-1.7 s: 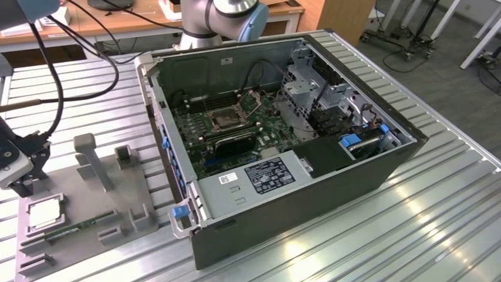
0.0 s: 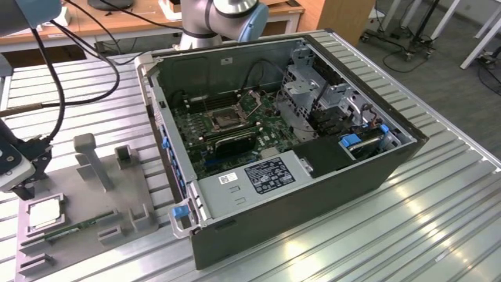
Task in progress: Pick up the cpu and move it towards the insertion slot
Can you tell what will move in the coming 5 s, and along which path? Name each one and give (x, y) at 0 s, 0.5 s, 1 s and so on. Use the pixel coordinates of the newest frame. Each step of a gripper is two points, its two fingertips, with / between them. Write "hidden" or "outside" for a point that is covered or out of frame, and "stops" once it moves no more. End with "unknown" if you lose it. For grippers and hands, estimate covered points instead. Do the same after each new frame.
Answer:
gripper: (76, 227)/(76, 227) (77, 230)/(77, 230) (78, 233)/(78, 234) (79, 235)/(79, 235) (81, 238)/(81, 238) (82, 238)/(81, 238) (82, 239)/(82, 239) (82, 239)/(82, 239) (84, 238)/(80, 240) (90, 236)/(73, 242) (95, 233)/(67, 244)

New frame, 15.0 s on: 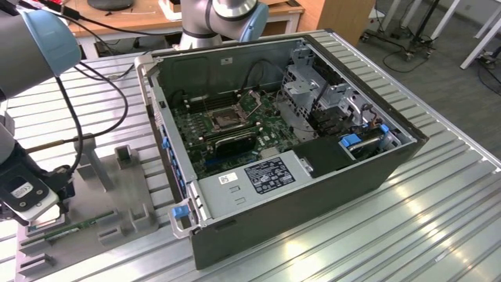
square silver CPU: (45, 212) (45, 212) (45, 212) (45, 212) (45, 212) (45, 212) (45, 212) (44, 212) (42, 210) (39, 208) (35, 204)

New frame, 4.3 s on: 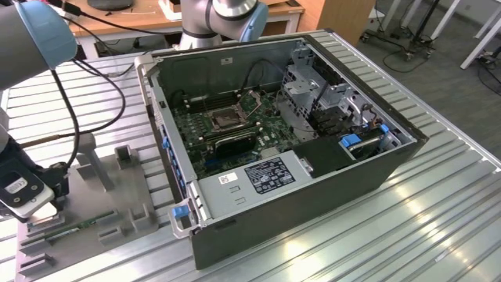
square silver CPU: (41, 209) (37, 205) (33, 202) (30, 199) (28, 197) (27, 196) (26, 195) stops
gripper: (98, 237)/(71, 247) (96, 234)/(69, 245) (94, 231)/(66, 242) (92, 229)/(64, 240) (91, 227)/(62, 238) stops

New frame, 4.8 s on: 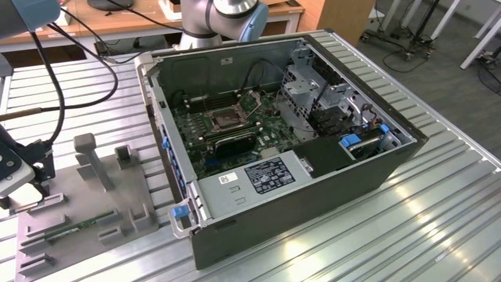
square silver CPU: (24, 193) (21, 191) (19, 189) (16, 186) (12, 183) (8, 179) (5, 175) (5, 175) (5, 175) (3, 174) (1, 171)
gripper: (89, 225)/(60, 236) (88, 224)/(59, 234) (87, 222)/(57, 232) (85, 219)/(55, 230) (83, 216)/(52, 227) (81, 213)/(50, 224) (79, 211)/(48, 222) (79, 211)/(47, 222) stops

